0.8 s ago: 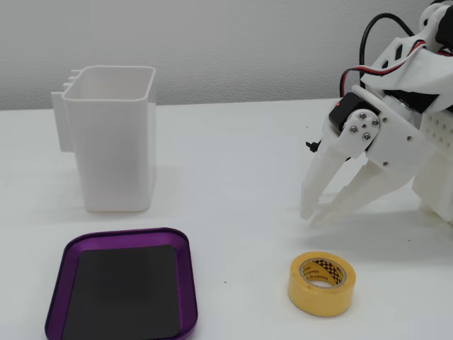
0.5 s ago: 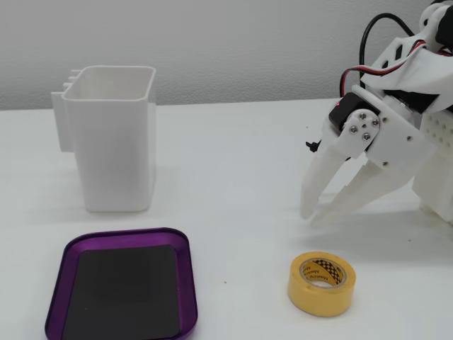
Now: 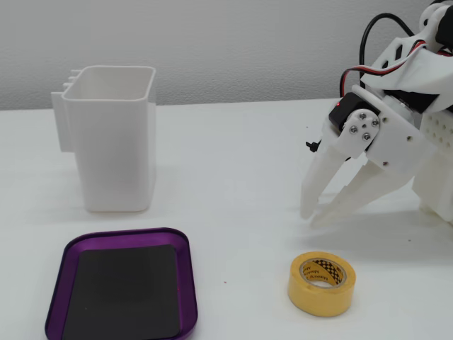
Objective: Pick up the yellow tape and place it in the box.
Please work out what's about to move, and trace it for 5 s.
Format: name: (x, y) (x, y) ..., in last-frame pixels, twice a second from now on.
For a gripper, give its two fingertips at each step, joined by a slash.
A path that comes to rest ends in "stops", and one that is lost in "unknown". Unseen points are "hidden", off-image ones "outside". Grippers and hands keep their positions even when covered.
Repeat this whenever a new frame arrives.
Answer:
yellow tape roll: (321, 284) (321, 284) (321, 284) (321, 284) (321, 284) (321, 284) (321, 284) (321, 284) (325, 279) (295, 252) (223, 251)
white robot gripper: (305, 217)/(313, 225) (305, 217)/(313, 225) (305, 217)/(313, 225) (305, 217)/(313, 225) (305, 218)/(312, 225) (299, 208)/(308, 215) (298, 197)/(320, 197) (312, 224)/(348, 208) (323, 272)/(358, 256) (302, 253)/(321, 251) (233, 253)/(250, 257)

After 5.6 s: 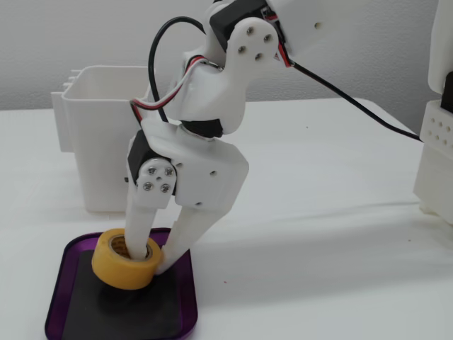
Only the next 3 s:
yellow tape roll: (127, 259) (119, 269) stops
white robot gripper: (138, 263)/(157, 273) (112, 246)/(154, 249) outside outside (290, 203)/(324, 223) (305, 210)/(323, 223) (316, 215)/(323, 223)

